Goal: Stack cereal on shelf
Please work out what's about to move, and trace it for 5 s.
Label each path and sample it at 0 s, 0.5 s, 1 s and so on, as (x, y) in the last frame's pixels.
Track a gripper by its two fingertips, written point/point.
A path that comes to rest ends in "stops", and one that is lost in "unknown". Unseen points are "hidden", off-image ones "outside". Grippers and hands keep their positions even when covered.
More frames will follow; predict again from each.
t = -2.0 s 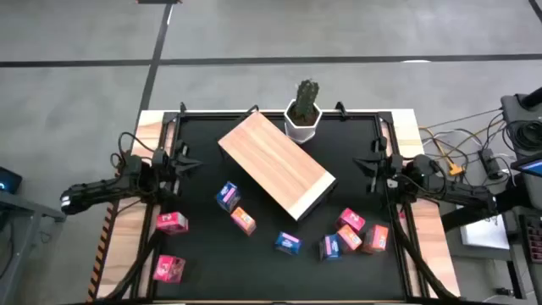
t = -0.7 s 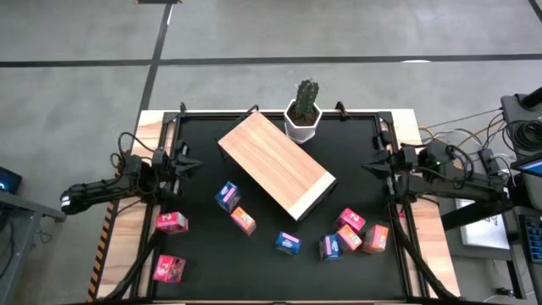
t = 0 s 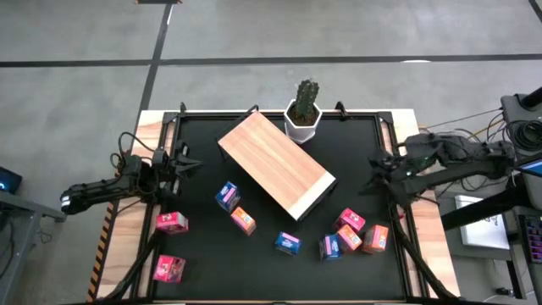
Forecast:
left gripper: (204, 164)/(204, 164) (202, 162)/(202, 162) (192, 156)/(192, 156) (182, 151)/(182, 151) (177, 151)/(177, 151) stops
right gripper: (359, 192)/(359, 192) (355, 225)/(364, 235) (347, 226)/(360, 240) (339, 227)/(356, 246) (338, 228)/(355, 248) (338, 229)/(355, 248) (339, 229)/(354, 248) (340, 231)/(353, 246) (340, 231)/(353, 246) (345, 231)/(357, 246) (346, 227)/(355, 245)

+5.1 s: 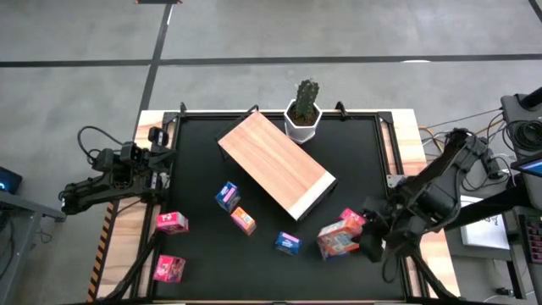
orange cereal box: (339, 238) (306, 214) (296, 165) (283, 152) (279, 151) (278, 150) (277, 151) (275, 144) (271, 130) (269, 127) (268, 123)
right gripper: (346, 226)/(354, 244) (319, 204)/(324, 221) (303, 156)/(308, 172) (286, 144)/(290, 160) (282, 141)/(285, 159) (282, 140)/(286, 161) (283, 148)/(286, 163) (277, 151)/(279, 155) (272, 138)/(274, 141) (271, 135)/(273, 138) (271, 130)/(273, 133)

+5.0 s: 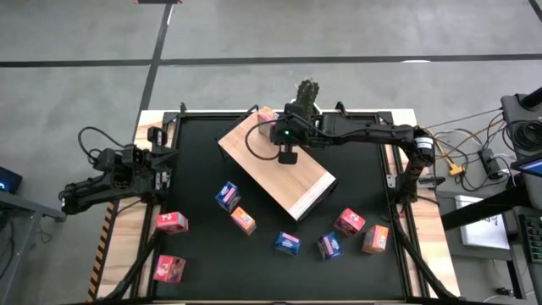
left gripper: (180, 152)/(180, 152) (180, 152)/(180, 152) (180, 152)/(180, 152) (183, 151)/(183, 151) (193, 151)/(193, 151) (214, 165)/(215, 162) (222, 189)/(232, 180) (222, 203)/(238, 190) (224, 206)/(240, 192) stops
right gripper: (271, 130)/(273, 133) (269, 126)/(271, 130) (269, 130)/(270, 134) (278, 148)/(278, 151) (289, 168)/(289, 170) (296, 172)/(296, 174) (300, 174)/(300, 176) stops

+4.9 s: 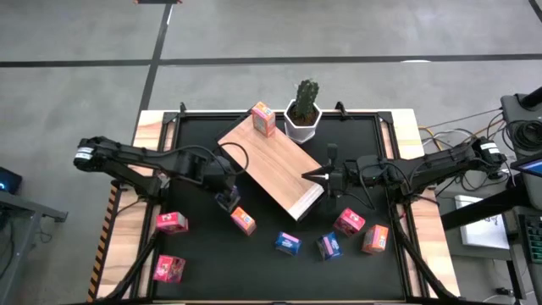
blue cereal box: (228, 197) (228, 197) (228, 197) (228, 197) (228, 197) (228, 197) (231, 193) (237, 185) (243, 177) (259, 160) (266, 159)
left gripper: (227, 208)/(241, 195) (227, 211)/(243, 196) (227, 211)/(243, 196) (227, 211)/(242, 197) (227, 211)/(241, 198) (227, 211)/(241, 199) (228, 205)/(240, 193) (230, 195)/(239, 182) (232, 185)/(237, 170) (248, 167)/(252, 152) (258, 167)/(261, 151)

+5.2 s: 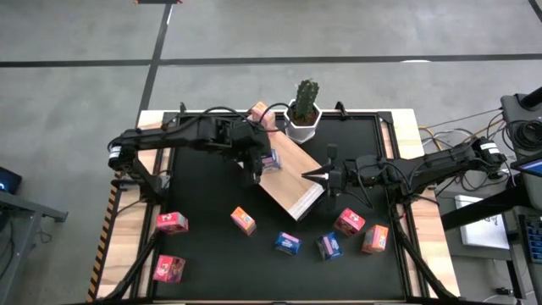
blue cereal box: (267, 160) (267, 161) (269, 158) (271, 155) (273, 153) (276, 150) (279, 148) (281, 147) stops
left gripper: (260, 169)/(263, 152) (255, 174)/(263, 145) (260, 171)/(266, 150) (266, 167)/(270, 157) (271, 164)/(273, 160) (274, 162)/(275, 158) (277, 159)/(278, 156) (278, 159)/(279, 155) stops

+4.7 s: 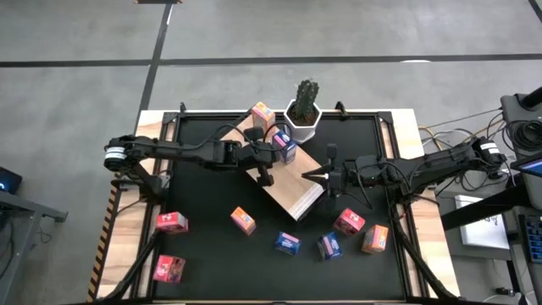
left gripper: (279, 157)/(279, 153) (282, 156)/(283, 152) (285, 156)/(286, 152) (285, 155)/(286, 151) (285, 154)/(286, 151) (286, 154)/(287, 150) (279, 157)/(280, 153) (260, 165)/(261, 160) (249, 170)/(249, 165) stops
right gripper: (302, 175)/(302, 176) (302, 175)/(302, 176) (302, 174)/(302, 176) (302, 172)/(302, 174) (302, 172)/(302, 174) (302, 172)/(302, 174) (304, 174)/(304, 176) (309, 179)/(309, 181) (320, 190)/(323, 194) (341, 208)/(350, 220) (343, 216)/(357, 236)

